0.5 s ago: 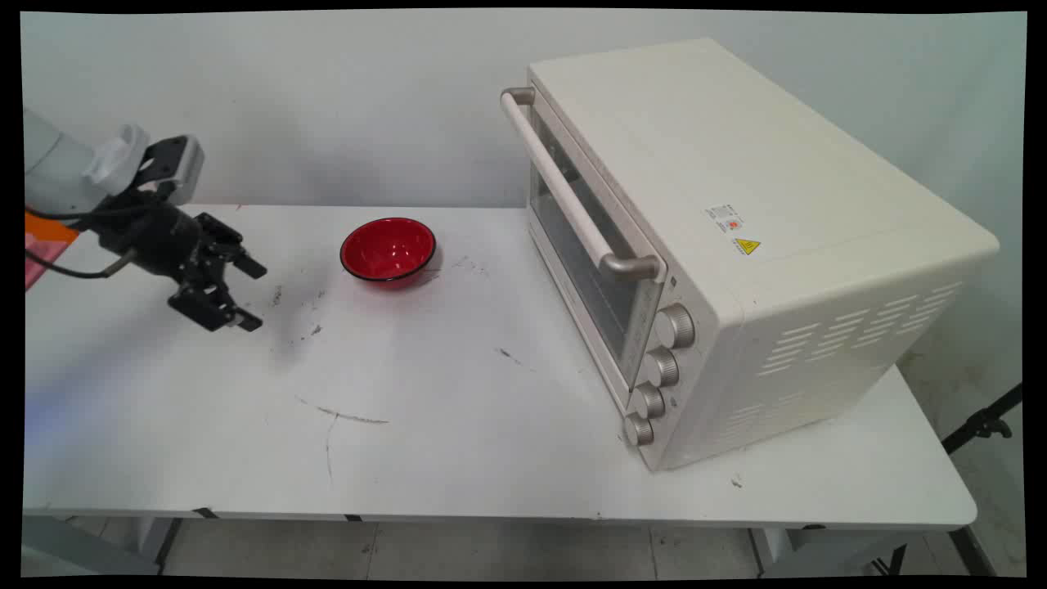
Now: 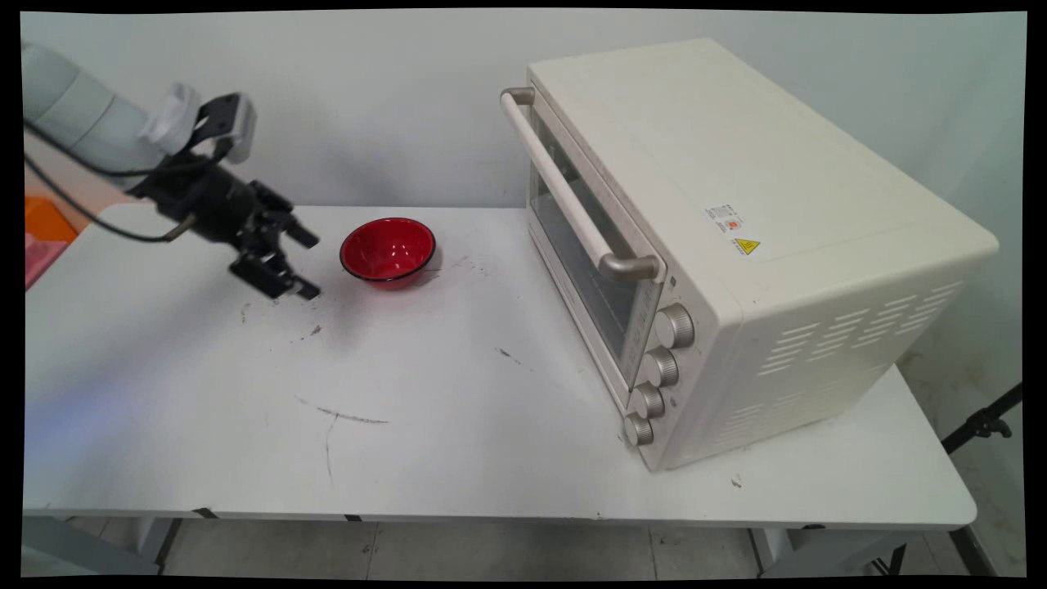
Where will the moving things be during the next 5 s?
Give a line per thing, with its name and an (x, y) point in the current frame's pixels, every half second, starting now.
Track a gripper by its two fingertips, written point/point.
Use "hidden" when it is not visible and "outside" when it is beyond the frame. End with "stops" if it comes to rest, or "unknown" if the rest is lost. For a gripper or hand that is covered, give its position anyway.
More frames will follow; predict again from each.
glass oven door with handle: (581, 236) (581, 236) (581, 236) (581, 236) (581, 236) (581, 236) (581, 236) (581, 236) (580, 237) (574, 240) (561, 245)
black robot gripper: (316, 294)/(314, 242) (380, 245)/(372, 195) (445, 196)/(429, 147) (500, 162)/(478, 113) (541, 139)/(527, 108) (562, 133)/(547, 111) (571, 144)/(556, 123) (571, 155)/(558, 133) (570, 166)/(557, 144) (559, 174)/(547, 153) (541, 187)/(529, 167)

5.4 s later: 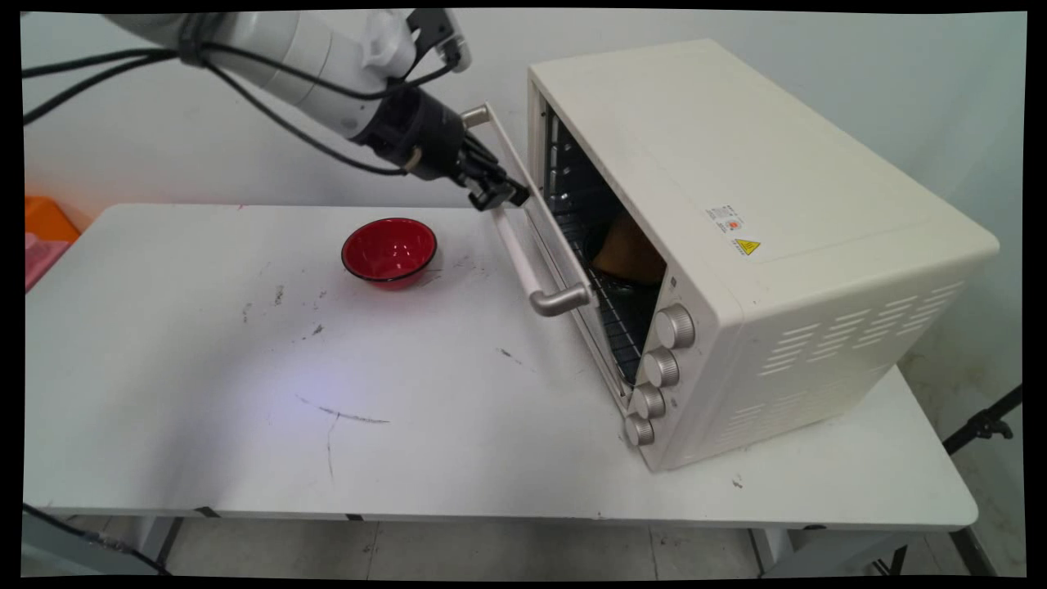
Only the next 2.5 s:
glass oven door with handle: (548, 250) (531, 260) (514, 270) (503, 280) (496, 290) (491, 296)
black robot gripper: (525, 200)/(514, 182) (499, 223)/(490, 206) (473, 247)/(466, 231) (454, 259)/(448, 245) (438, 272)/(432, 258) (427, 280)/(422, 267)

